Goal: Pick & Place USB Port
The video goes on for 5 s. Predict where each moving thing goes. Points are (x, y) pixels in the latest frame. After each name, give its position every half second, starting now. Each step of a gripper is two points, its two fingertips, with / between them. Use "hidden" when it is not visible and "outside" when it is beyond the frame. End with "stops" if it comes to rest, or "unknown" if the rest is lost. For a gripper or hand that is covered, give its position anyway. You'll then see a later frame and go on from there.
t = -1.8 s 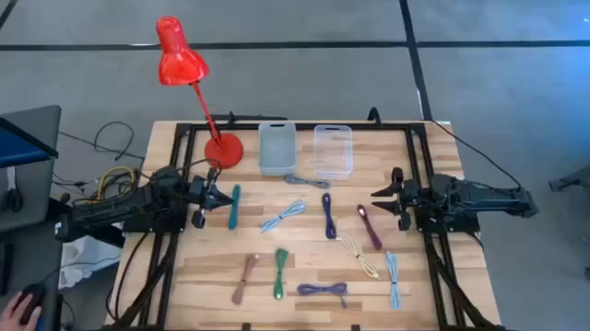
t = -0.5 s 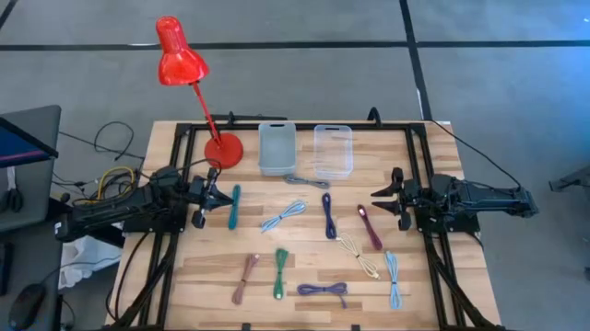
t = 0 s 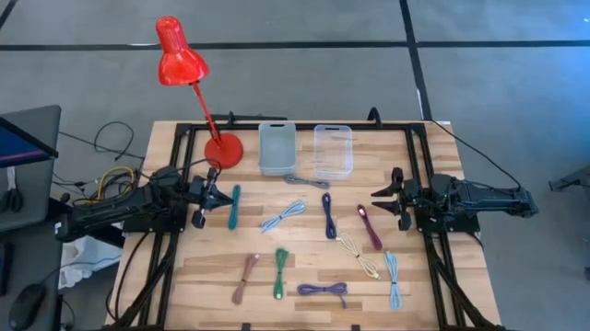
robot's left gripper: (234, 201)/(234, 202) (234, 201)/(233, 202) (233, 197)/(233, 198) (232, 195)/(232, 196) (239, 181)/(240, 183) (253, 180)/(253, 182) stops
robot's right gripper: (371, 201)/(370, 194) (371, 199)/(370, 192) (371, 192)/(372, 185) (373, 187)/(373, 180) (362, 182)/(364, 176) (351, 180)/(353, 172) (348, 187)/(350, 180) (335, 193)/(337, 186) (318, 203)/(320, 193) (315, 193)/(317, 185) (315, 185)/(318, 178)

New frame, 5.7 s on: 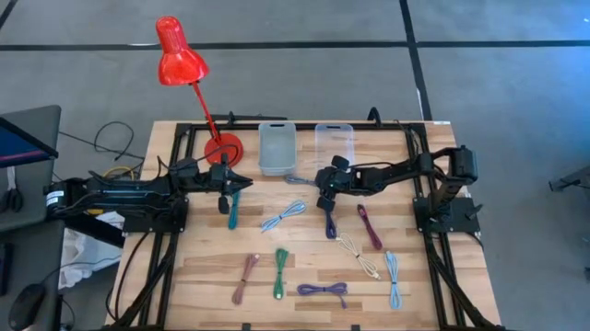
gray USB cable: (306, 181) (306, 182) (307, 184) (313, 174) (336, 159) (355, 158) (358, 161) (361, 163) (360, 166) (360, 169) (356, 165)
clear plastic container: (335, 150) (352, 153) (361, 158) (362, 160) (361, 160) (361, 160) (361, 160) (361, 160) (361, 160) (361, 160) (357, 157)
robot's right gripper: (318, 184)/(321, 177) (317, 194)/(319, 188) (316, 191)/(316, 190) (321, 175)/(321, 175) (351, 162)/(351, 162) (376, 162)/(376, 162) (376, 160)/(376, 160) (374, 165)/(374, 165) (370, 167)/(371, 163) (379, 180)/(380, 179) (382, 182)/(382, 182)

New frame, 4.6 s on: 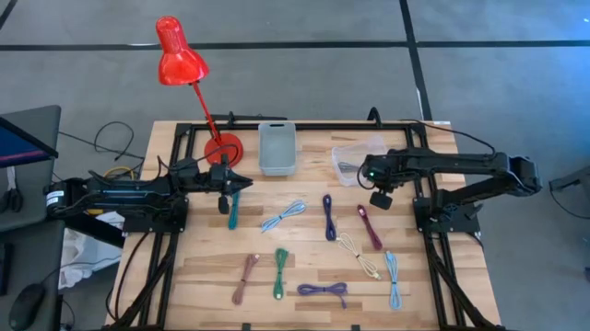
gray USB cable: (360, 169) (355, 165) (350, 160) (346, 156) (344, 155) stops
clear plastic container: (361, 160) (356, 156) (351, 151) (347, 148) (345, 146) stops
navy USB cable: (329, 218) (329, 218) (329, 218) (329, 218) (329, 218) (329, 218) (329, 218) (329, 218) (330, 215) (332, 211) (340, 189)
robot's right gripper: (380, 183)/(380, 183) (383, 181)/(383, 181) (364, 166)/(364, 166) (361, 150)/(361, 150) (351, 175)/(351, 175) (339, 196)/(339, 196) (334, 204)/(336, 199) (326, 213)/(331, 207) (324, 213)/(326, 210) (325, 210)/(325, 209) (332, 188)/(332, 188)

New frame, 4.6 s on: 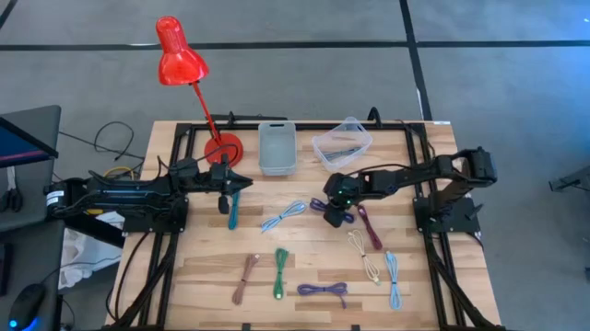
navy USB cable: (332, 211) (342, 184) (348, 160) (348, 143) (345, 139) (343, 141) (341, 144) stops
robot's right gripper: (326, 208)/(326, 208) (334, 182)/(334, 182) (344, 152)/(344, 152) (341, 138)/(341, 138) (336, 135)/(336, 135) (334, 139)/(334, 139) (334, 139)/(335, 138) (334, 139)/(335, 136) (333, 136)/(335, 133) (339, 146)/(340, 143) (367, 170)/(372, 165)

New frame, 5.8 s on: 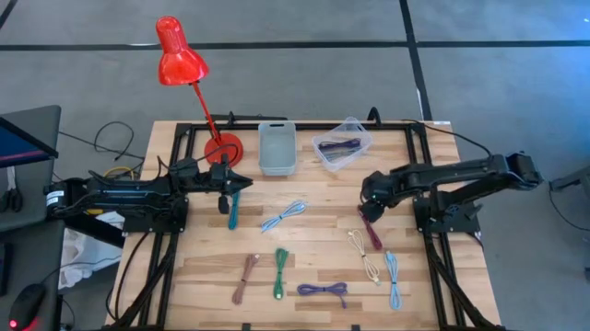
maroon USB cable: (370, 227) (370, 227) (370, 227) (369, 229) (370, 226) (365, 202) (361, 169) (355, 146) (346, 141) (338, 145) (339, 146)
robot's right gripper: (371, 208)/(381, 200) (365, 224)/(375, 216) (366, 232)/(375, 225) (367, 234)/(371, 231) (371, 231)/(371, 231) (365, 204)/(365, 204) (361, 173)/(361, 173) (352, 144)/(352, 144) (350, 139)/(350, 139) (338, 144)/(338, 144) (339, 144)/(340, 141)

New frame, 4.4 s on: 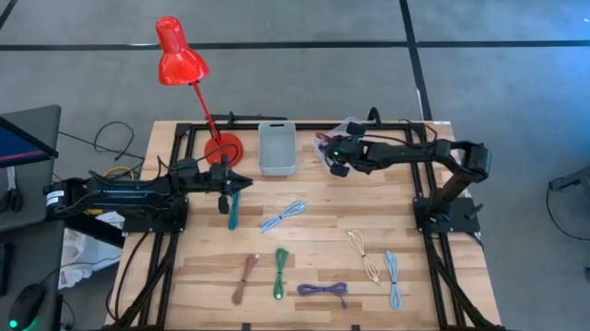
robot's right gripper: (339, 143)/(339, 143) (339, 144)/(340, 142) (341, 142)/(344, 136) (350, 150)/(354, 144) (360, 184)/(364, 178) (369, 219)/(372, 214) (386, 246)/(391, 241) (390, 258)/(395, 254) (381, 269)/(386, 264) (386, 272)/(391, 267) (391, 269)/(396, 264)

